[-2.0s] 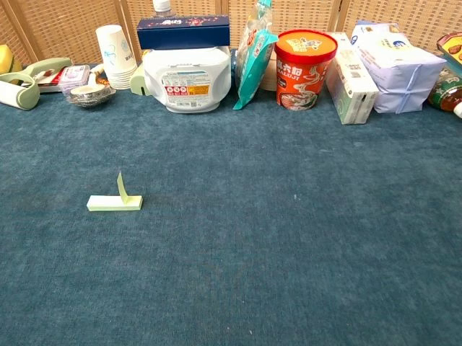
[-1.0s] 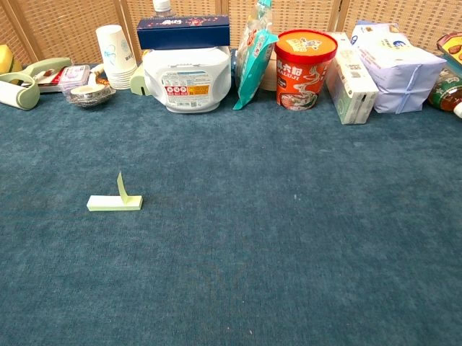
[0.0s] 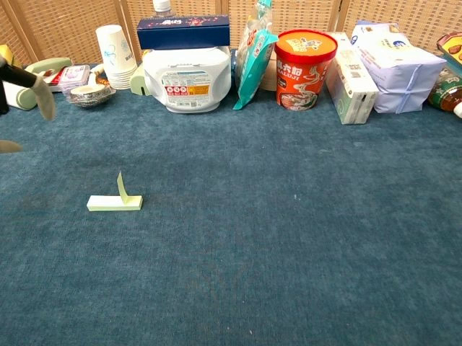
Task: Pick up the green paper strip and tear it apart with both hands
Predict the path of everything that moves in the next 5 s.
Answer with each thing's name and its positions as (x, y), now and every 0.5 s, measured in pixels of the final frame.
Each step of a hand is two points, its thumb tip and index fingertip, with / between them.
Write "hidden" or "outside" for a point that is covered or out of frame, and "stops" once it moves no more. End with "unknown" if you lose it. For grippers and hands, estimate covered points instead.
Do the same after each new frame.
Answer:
light green paper strip pad: (115, 203) (115, 203) (115, 203) (115, 203) (116, 201) (117, 200) (120, 198) (118, 199) (117, 181) (119, 133) (135, 107)
single light green paper strip: (124, 192) (124, 192) (124, 192) (124, 192) (124, 190) (126, 187) (129, 186) (125, 188) (119, 172) (118, 122) (134, 92)
left robot hand: (21, 149)/(51, 118) (57, 176)/(76, 153) (81, 199)/(94, 178) (99, 211)/(107, 192) (101, 206)/(106, 192) (103, 206)/(107, 193) (108, 206)/(110, 192) (107, 205)/(110, 191) (105, 185)/(111, 171) (107, 135)/(118, 119) (122, 109)/(135, 92)

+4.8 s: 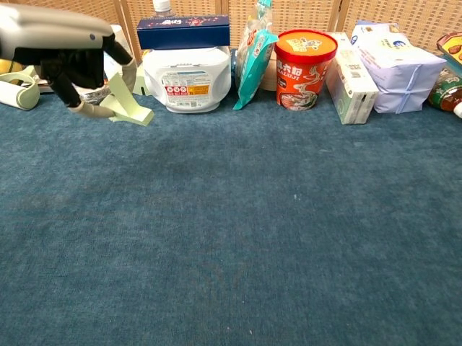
light green paper strip pad: (127, 111) (147, 100) (168, 94) (191, 103) (203, 106) (213, 111) (221, 118) (224, 122) (229, 127) (235, 129) (239, 129)
single light green paper strip: (126, 97) (147, 84) (169, 77) (192, 88) (206, 92) (217, 98) (224, 104) (229, 110) (235, 115) (240, 118) (243, 122)
left robot hand: (114, 114)/(126, 96) (135, 102)/(149, 85) (156, 94)/(172, 79) (177, 103)/(194, 87) (189, 105)/(207, 90) (199, 110)/(217, 95) (206, 116)/(224, 101) (210, 121)/(229, 105) (215, 125)/(235, 110) (221, 128)/(240, 112) (225, 128)/(242, 113)
right robot hand: outside outside (422, 117)/(415, 70) (405, 118)/(400, 55) (384, 118)/(373, 67) (354, 118)/(339, 72) (323, 123)/(308, 80) (309, 126)/(293, 89) (288, 123)/(272, 87) (272, 131)/(254, 95) (259, 142)/(241, 105)

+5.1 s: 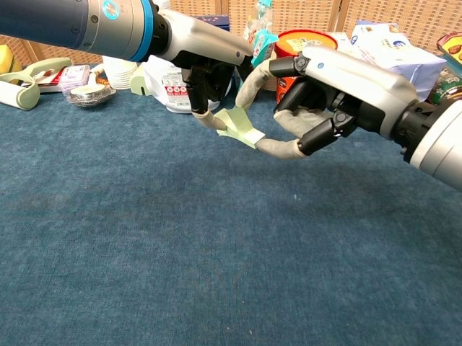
light green paper strip pad: (239, 129) (238, 134) (238, 137) (241, 136) (245, 133) (243, 134) (243, 136) (241, 138) (239, 139) (231, 134) (212, 133)
single light green paper strip: (243, 123) (242, 125) (242, 125) (246, 124) (251, 125) (250, 125) (252, 129) (255, 131) (256, 132) (263, 126) (276, 124)
left robot hand: (225, 128)/(243, 113) (224, 132)/(241, 117) (225, 135)/(241, 120) (229, 135)/(244, 119) (231, 133)/(242, 120) (229, 132)/(240, 120) (228, 135)/(239, 122) (227, 136)/(237, 124) (224, 138)/(233, 128) (217, 137)/(226, 125) (197, 134)/(198, 120)
right robot hand: (256, 144)/(240, 107) (263, 144)/(243, 108) (269, 141)/(248, 104) (259, 145)/(239, 107) (255, 150)/(236, 111) (259, 148)/(243, 119) (260, 136)/(250, 122) (258, 135)/(257, 125) (257, 133)/(262, 126) (265, 129)/(269, 123) (284, 125)/(287, 118)

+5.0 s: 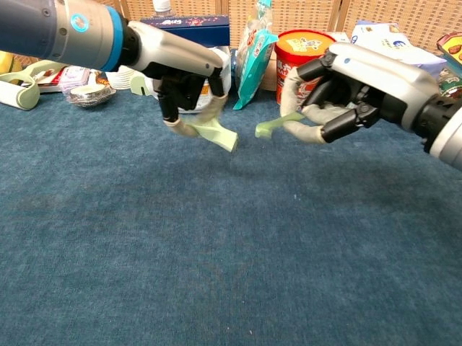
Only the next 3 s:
light green paper strip pad: (212, 133) (200, 129) (198, 129) (198, 134) (190, 143) stops
single light green paper strip: (276, 124) (323, 137) (341, 199) stops
left robot hand: (197, 134)/(198, 120) (184, 131)/(181, 120) (183, 132)/(179, 120) (192, 124)/(196, 110) (186, 105)/(192, 92) (72, 74)/(89, 58) outside
right robot hand: (284, 125)/(287, 118) (336, 127)/(335, 113) (391, 137)/(364, 84) (404, 128)/(380, 66) (417, 118)/(395, 55) (445, 113)/(424, 51) outside

